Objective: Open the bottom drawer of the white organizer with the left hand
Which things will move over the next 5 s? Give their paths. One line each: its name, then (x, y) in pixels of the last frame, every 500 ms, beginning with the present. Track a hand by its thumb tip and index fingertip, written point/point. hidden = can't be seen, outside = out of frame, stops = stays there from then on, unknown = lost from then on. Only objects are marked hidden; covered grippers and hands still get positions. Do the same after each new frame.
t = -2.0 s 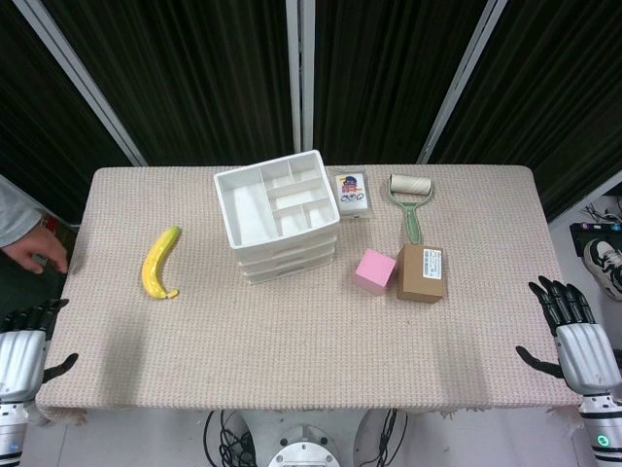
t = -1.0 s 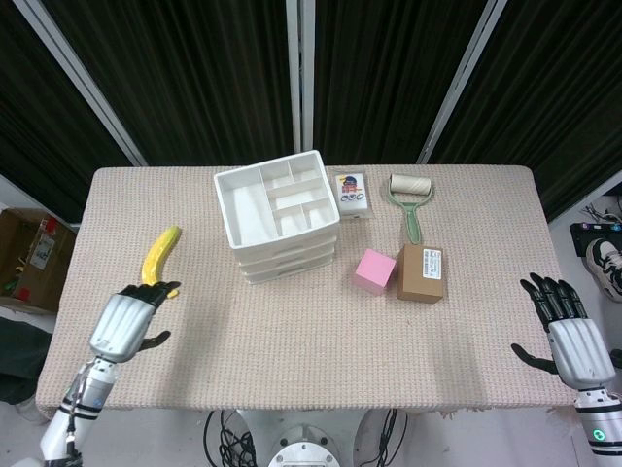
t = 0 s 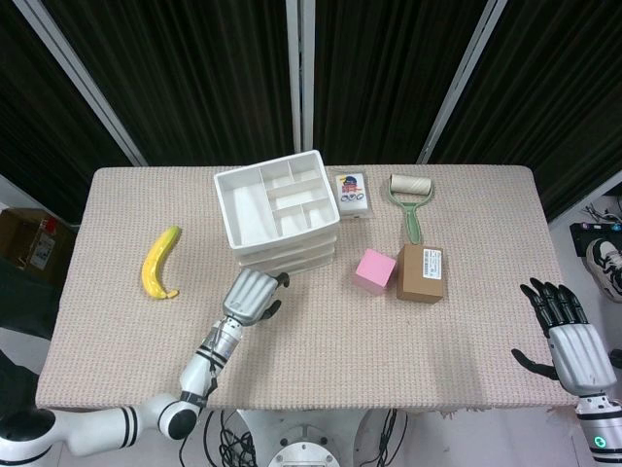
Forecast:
left robot hand: (280, 302)/(288, 283) (273, 299)/(279, 282) (249, 286)/(252, 268) (265, 290)/(266, 272) (293, 300)/(290, 272) (297, 290)/(287, 266) (296, 283)/(286, 264) (290, 275)/(290, 264) (285, 273)/(290, 265) (280, 282)/(285, 274) (280, 294)/(284, 280)

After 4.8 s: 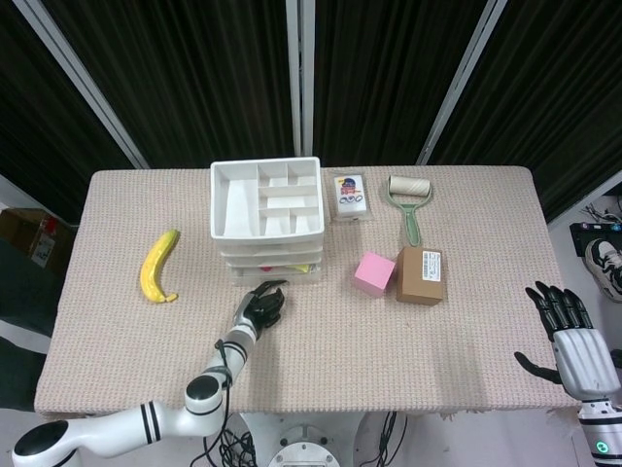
clear plastic drawer: (276, 260) (276, 256) (276, 256) (276, 256) (276, 256) (276, 264) (277, 277) (277, 296) stops
yellow wrapped candy: (298, 265) (298, 261) (298, 261) (298, 261) (298, 261) (299, 269) (301, 281) (302, 302) stops
small yellow cube: hidden hidden hidden hidden hidden hidden (277, 274) (278, 293) (277, 294) hidden hidden
small round magenta piece: (265, 267) hidden hidden hidden hidden hidden (268, 284) (267, 305) (266, 305) hidden hidden
left robot hand: (280, 290)/(287, 281) (281, 301)/(279, 277) (279, 297)/(285, 278) (277, 290)/(284, 270) (274, 289)/(281, 269) (274, 297)/(281, 280) (275, 309)/(282, 295) (273, 332)/(284, 319) (272, 339)/(287, 315) (282, 321)/(297, 293) (291, 312)/(308, 283)
right robot hand: (515, 353)/(526, 288) (515, 352)/(527, 288) (516, 352)/(528, 287) (518, 353)/(531, 288) (519, 353)/(532, 289) (519, 353)/(532, 288) (519, 352)/(532, 288) (518, 352)/(532, 288) (521, 353)/(534, 289) stops

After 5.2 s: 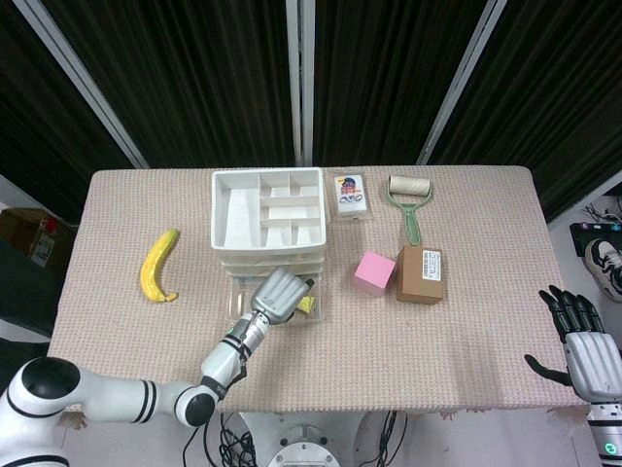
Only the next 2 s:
yellow wrapped candy: (301, 303) (301, 304) (302, 304) (281, 305) (227, 302)
left robot hand: (294, 313)/(312, 283) (297, 312)/(313, 285) (297, 311)/(311, 286) (275, 312)/(286, 288) (222, 311)/(227, 289)

